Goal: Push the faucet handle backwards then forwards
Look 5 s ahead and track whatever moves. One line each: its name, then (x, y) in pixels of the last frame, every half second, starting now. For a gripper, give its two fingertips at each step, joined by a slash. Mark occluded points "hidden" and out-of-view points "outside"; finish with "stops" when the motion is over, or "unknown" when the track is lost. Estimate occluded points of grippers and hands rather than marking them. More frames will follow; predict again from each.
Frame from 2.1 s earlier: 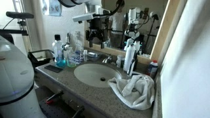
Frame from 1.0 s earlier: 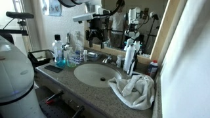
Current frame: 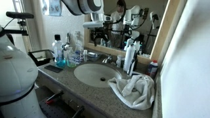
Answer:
gripper: (107, 46)/(96, 46) (110, 50)/(101, 49) (111, 53)/(102, 52) (111, 56)/(102, 55) (111, 57)/(105, 56) (108, 58)/(107, 57) (108, 57)/(107, 57) (108, 54)/(107, 54) (108, 54)/(107, 54) (108, 54)/(107, 54) (109, 52)/(105, 52)

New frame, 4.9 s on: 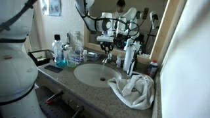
gripper: (109, 54)/(106, 54) (108, 44)/(101, 43) (109, 42)/(100, 42) (110, 46)/(101, 45) (111, 49)/(103, 48) (112, 51)/(104, 50) (111, 53)/(106, 52) (109, 53)/(107, 52) (109, 53)/(107, 53) (109, 54)/(107, 54) (109, 56)/(106, 55)

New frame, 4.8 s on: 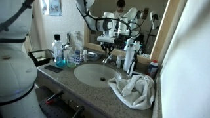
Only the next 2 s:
gripper: (109, 55)/(107, 55) (109, 56)/(106, 56) (106, 57)/(105, 57) (103, 55)/(99, 54) (104, 47)/(95, 45)

